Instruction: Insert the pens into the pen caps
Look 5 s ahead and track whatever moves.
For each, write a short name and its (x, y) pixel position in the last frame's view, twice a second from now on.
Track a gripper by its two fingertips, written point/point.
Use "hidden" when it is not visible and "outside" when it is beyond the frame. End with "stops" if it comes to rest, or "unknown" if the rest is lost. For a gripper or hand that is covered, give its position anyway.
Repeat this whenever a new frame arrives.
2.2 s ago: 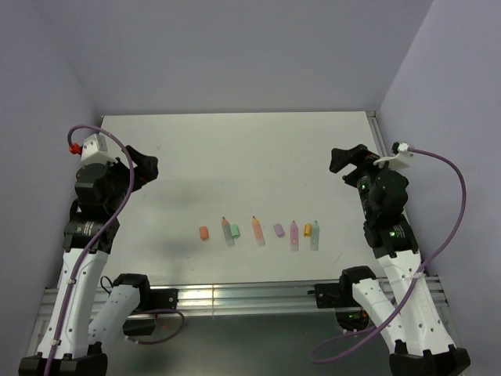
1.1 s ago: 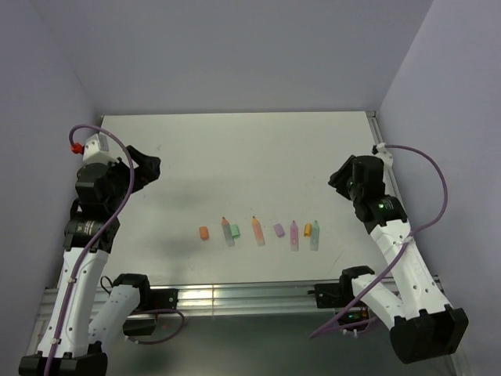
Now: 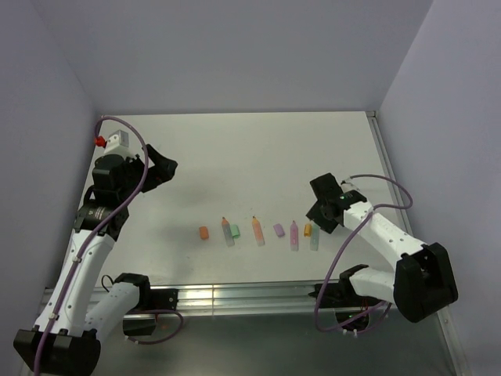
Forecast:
pale green highlighter pen: (315, 236) (315, 236) (315, 236) (314, 235) (314, 223) (314, 204) (260, 176) (225, 164) hidden hidden hidden
robot's left gripper: (152, 173)/(175, 163) (153, 173)/(176, 163) (154, 174)/(176, 164) (155, 174)/(178, 164) (167, 172)/(187, 164) (184, 172)/(198, 165) (203, 174)/(212, 170) (211, 177)/(219, 174) (213, 177)/(220, 175) (215, 177)/(219, 176) (216, 180)/(218, 179)
robot's right gripper: (313, 219)/(322, 227) (313, 226)/(322, 234) (311, 229)/(320, 236) (313, 231)/(319, 235) (316, 230)/(321, 234) (313, 198)/(318, 201) (256, 168)/(262, 170) (221, 157)/(227, 159) (205, 164)/(212, 166) (202, 166)/(208, 167) (202, 169)/(209, 170)

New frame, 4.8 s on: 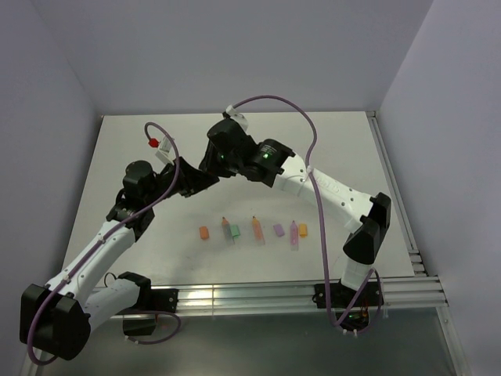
pale green highlighter pen: hidden hidden (199, 170) (189, 174) (190, 178) stops
green pen cap: (235, 231) (235, 231) (235, 231) (235, 231) (235, 231) (235, 231) (235, 231) (235, 231) (236, 230) (236, 225) (247, 190)
robot's left gripper: (216, 178)/(218, 178) (217, 181)/(219, 180) (211, 186)/(213, 186) (200, 188)/(202, 188) (201, 191)/(202, 190) stops
robot's right gripper: (202, 167)/(208, 169) (203, 168)/(214, 169) (225, 154)/(245, 156) (240, 210)/(253, 209) (234, 221)/(242, 220) (234, 228)/(241, 227) (233, 230)/(240, 229) (233, 233)/(241, 232) (231, 232)/(238, 230) (232, 231)/(236, 230) (246, 181)/(250, 182)

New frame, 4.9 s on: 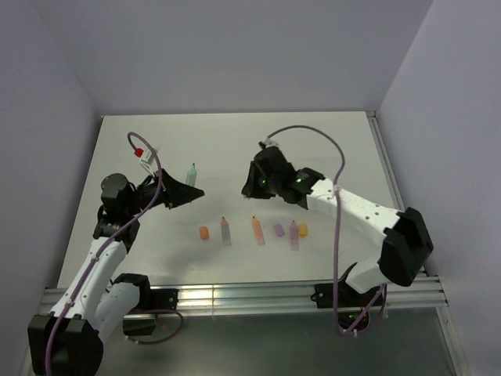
pale green highlighter pen: (190, 179) (203, 176) (215, 173) (224, 171) (224, 170) (227, 168) (229, 166) (230, 167) (225, 170) (221, 173) (216, 177)
green pen cap: (247, 193) (243, 174) (238, 154) (232, 144) (229, 146) (230, 149) (231, 148) (230, 147) (225, 151) (220, 155) (214, 158)
robot's left gripper: (203, 192)/(203, 192) (228, 189)/(228, 189) (234, 183)/(234, 183) (236, 184)/(236, 184) (237, 183)/(237, 183) (239, 183)/(239, 182) (241, 179)/(241, 178) (244, 177)/(244, 177) (239, 182)/(239, 183) (236, 185)/(236, 187) (232, 185)/(232, 188)
robot's right gripper: (244, 191)/(248, 192) (239, 149)/(243, 150) (233, 140)/(236, 141) (230, 141)/(233, 143) (226, 145)/(229, 146) (226, 151)/(228, 152) (228, 149)/(231, 149) (227, 148)/(230, 148) (221, 152)/(223, 151) (217, 157)/(219, 155) (211, 161)/(212, 157)

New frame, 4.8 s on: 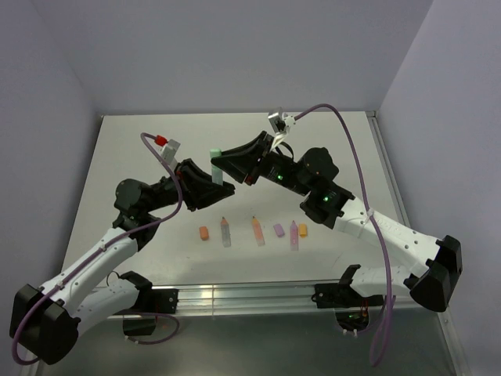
pale green highlighter pen: (218, 175) (214, 179) (211, 182) (209, 186) (207, 185) (206, 180) (205, 175) (209, 172) (221, 176) (233, 180) (242, 183)
green pen cap: (215, 157) (211, 161) (209, 165) (206, 169) (205, 169) (204, 165) (204, 159) (207, 156) (220, 160) (234, 163) (244, 166)
robot's left gripper: (233, 186)/(233, 188) (231, 188)/(230, 191) (227, 193)/(227, 197) (226, 193)/(226, 197) (226, 192)/(226, 196) (224, 185)/(224, 189) (224, 184)/(224, 188) (226, 174)/(226, 178) (239, 183)/(239, 186) (251, 193)/(251, 196) (258, 197)/(258, 200)
robot's right gripper: (212, 160)/(214, 157) (207, 165)/(208, 161) (203, 174)/(203, 169) (201, 176)/(202, 170) (201, 175)/(202, 170) (198, 193)/(199, 180) (202, 195)/(204, 178) (217, 196)/(220, 176) (240, 166)/(247, 150) (242, 162)/(249, 147) (238, 166)/(244, 150)

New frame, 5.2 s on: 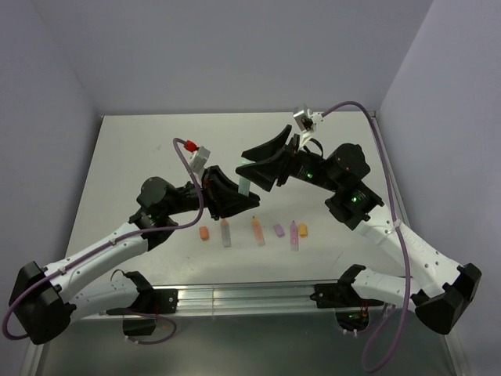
pale green highlighter pen: (244, 184) (244, 185) (240, 186) (237, 186) (233, 184) (229, 183) (230, 178) (240, 160) (245, 151) (250, 161) (236, 165)
green pen cap: (247, 167) (245, 168) (240, 169) (237, 170) (234, 168) (231, 168) (232, 162) (241, 142) (245, 136) (249, 150) (235, 154)
robot's left gripper: (259, 198)/(259, 201) (260, 199)/(260, 202) (257, 198)/(257, 202) (252, 198)/(252, 202) (249, 193)/(249, 197) (242, 192)/(242, 196) (244, 192)/(244, 195) (238, 180)/(243, 190) (201, 156)/(222, 162) (189, 154)/(211, 156) (187, 156)/(207, 155)
robot's right gripper: (237, 166)/(243, 152) (237, 165)/(238, 161) (230, 168)/(232, 163) (228, 171)/(229, 166) (221, 169)/(222, 163) (218, 170)/(220, 164) (222, 163)/(224, 158) (231, 132)/(235, 130) (241, 131)/(245, 131) (246, 147)/(250, 147) (246, 145)/(254, 145)

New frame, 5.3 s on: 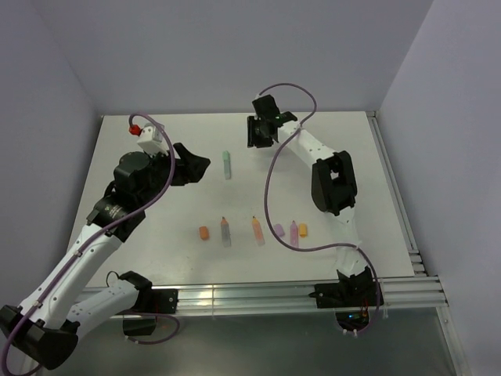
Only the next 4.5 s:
pale green highlighter pen: (227, 168) (208, 170) (200, 170) stops
green pen cap: (226, 157) (206, 159) (198, 160) stops
orange highlighter pen: (258, 231) (258, 231) (258, 231) (258, 231) (258, 231) (257, 231) (253, 226) (243, 211) (232, 196) (230, 195)
robot's left gripper: (189, 162)/(208, 160) (185, 183)/(202, 177) (177, 198)/(192, 188) (178, 203)/(192, 193) (179, 203)/(193, 193) (182, 202)/(196, 192) (194, 207)/(206, 199) (208, 204)/(218, 201) (218, 208)/(228, 206) (225, 206)/(234, 205)
robot's right gripper: (249, 146)/(257, 146) (256, 178)/(265, 177) (251, 209)/(260, 208) (253, 215)/(262, 214) (251, 223)/(259, 221) (252, 226)/(259, 225) (252, 225)/(257, 224) (232, 191)/(238, 191) (229, 189)/(235, 189) (226, 190)/(232, 190)

